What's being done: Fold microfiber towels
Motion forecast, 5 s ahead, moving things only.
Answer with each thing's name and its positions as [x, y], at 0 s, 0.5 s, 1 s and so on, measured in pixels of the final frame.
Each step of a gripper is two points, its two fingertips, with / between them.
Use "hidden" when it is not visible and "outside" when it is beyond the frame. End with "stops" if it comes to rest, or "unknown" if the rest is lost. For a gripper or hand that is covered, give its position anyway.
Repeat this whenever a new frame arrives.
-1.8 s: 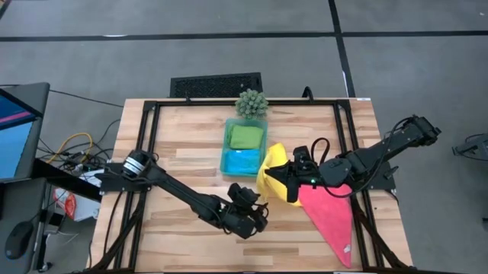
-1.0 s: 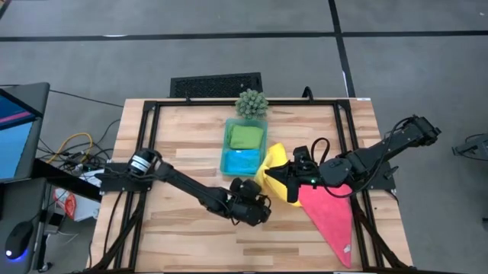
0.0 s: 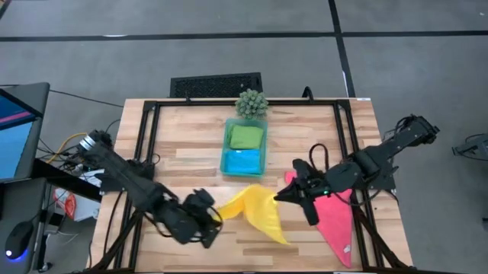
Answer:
yellow microfiber towel: [258, 211] [248, 196] [239, 180] [230, 166] [234, 171] [239, 202] [241, 210] stops
robot's left gripper: [222, 223]/[222, 223] [195, 201]/[195, 201] [189, 173]/[189, 173] [180, 156]/[180, 156] [184, 161]/[184, 161] [190, 213]/[190, 213] [199, 249]/[199, 249] [203, 228]/[203, 228] [205, 218]/[205, 218] stops
robot's right gripper: [274, 198]/[274, 198] [285, 177]/[285, 177] [280, 152]/[280, 152] [280, 146]/[280, 145] [275, 155]/[275, 154] [276, 215]/[276, 215] [285, 245]/[285, 245] [280, 214]/[280, 214] [281, 205]/[281, 205] [279, 201]/[279, 200] [282, 205]/[282, 205]

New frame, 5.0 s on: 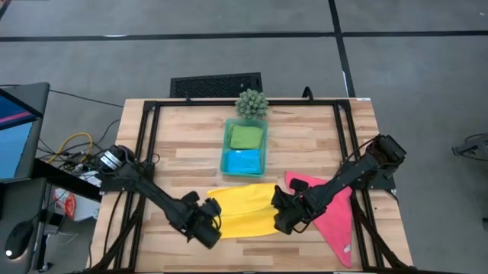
robot's left gripper: [207, 218]/[207, 218] [209, 215]/[209, 215] [207, 215]/[207, 215] [208, 213]/[208, 213] [209, 206]/[209, 206] [210, 197]/[212, 199] [203, 194]/[207, 198] [203, 203]/[204, 206] [209, 242]/[209, 246] [218, 235]/[218, 239] [216, 235]/[215, 239]
robot's right gripper: [282, 205]/[282, 205] [280, 203]/[281, 202] [277, 197]/[278, 197] [278, 197]/[278, 196] [276, 192]/[277, 190] [276, 190]/[277, 187] [274, 187]/[278, 180] [275, 195]/[278, 184] [280, 233]/[280, 222] [280, 232]/[280, 223] [280, 234]/[281, 226]

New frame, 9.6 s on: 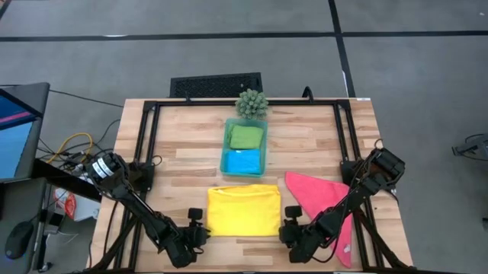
yellow microfiber towel: [244, 211] [245, 212] [245, 214] [246, 214] [246, 210] [246, 205] [245, 202] stops
robot's left gripper: [209, 233]/[209, 236] [209, 231]/[209, 234] [212, 236]/[212, 236] [209, 234]/[210, 234] [210, 218]/[210, 218] [214, 204]/[214, 204] [213, 197]/[213, 197] [212, 191]/[213, 195] [216, 189]/[218, 193] [218, 193]/[218, 193] [219, 195]/[219, 195]
robot's right gripper: [280, 238]/[280, 230] [281, 236]/[281, 229] [280, 233]/[280, 233] [283, 231]/[283, 231] [280, 208]/[280, 208] [280, 199]/[281, 198] [279, 191]/[279, 191] [277, 191]/[279, 187] [268, 192]/[270, 187] [270, 194]/[271, 191] [279, 191]/[281, 188]

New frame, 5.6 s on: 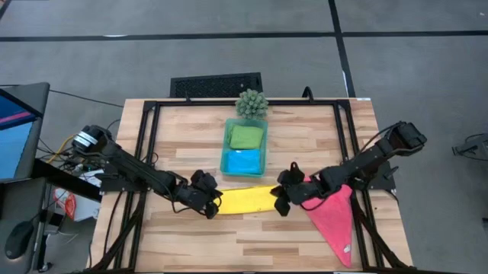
yellow microfiber towel: [245, 200] [246, 200] [246, 203] [246, 203] [245, 203] [244, 203] [246, 211] stops
robot's left gripper: [222, 195]/[222, 195] [224, 208]/[224, 208] [221, 209]/[221, 209] [241, 194]/[241, 194] [244, 197]/[244, 197] [241, 197]/[241, 197] [239, 213]/[239, 213] [245, 207]/[245, 207] stops
robot's right gripper: [271, 193]/[272, 190] [274, 209]/[275, 206] [276, 214]/[277, 211] [270, 200]/[272, 197] [270, 199]/[271, 197] [276, 201]/[279, 199] [279, 200]/[285, 196] [276, 195]/[282, 190] [275, 197]/[281, 193] [269, 198]/[270, 198] [263, 201]/[263, 201]

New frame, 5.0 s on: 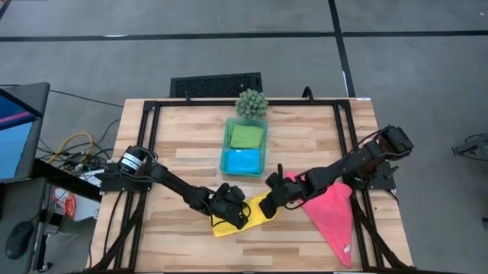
yellow microfiber towel: [246, 213] [248, 213] [248, 213] [249, 214] [249, 216] [248, 217] [244, 216] [243, 215] [241, 216] [238, 217] [237, 217]
robot's left gripper: [245, 206]/[245, 206] [245, 206]/[245, 206] [245, 206]/[245, 206] [245, 206]/[245, 206] [243, 216]/[243, 216] [244, 221]/[244, 221] [248, 215]/[248, 215] [245, 211]/[245, 211] [219, 223]/[219, 223] [225, 231]/[225, 231] [234, 226]/[234, 226]
robot's right gripper: [263, 201]/[263, 201] [279, 198]/[284, 194] [276, 201]/[283, 195] [279, 201]/[280, 201] [280, 202]/[281, 202] [268, 207]/[269, 207] [255, 215]/[255, 215] [254, 213]/[254, 212] [250, 214]/[251, 213] [244, 217]/[244, 217] [241, 217]/[241, 216]

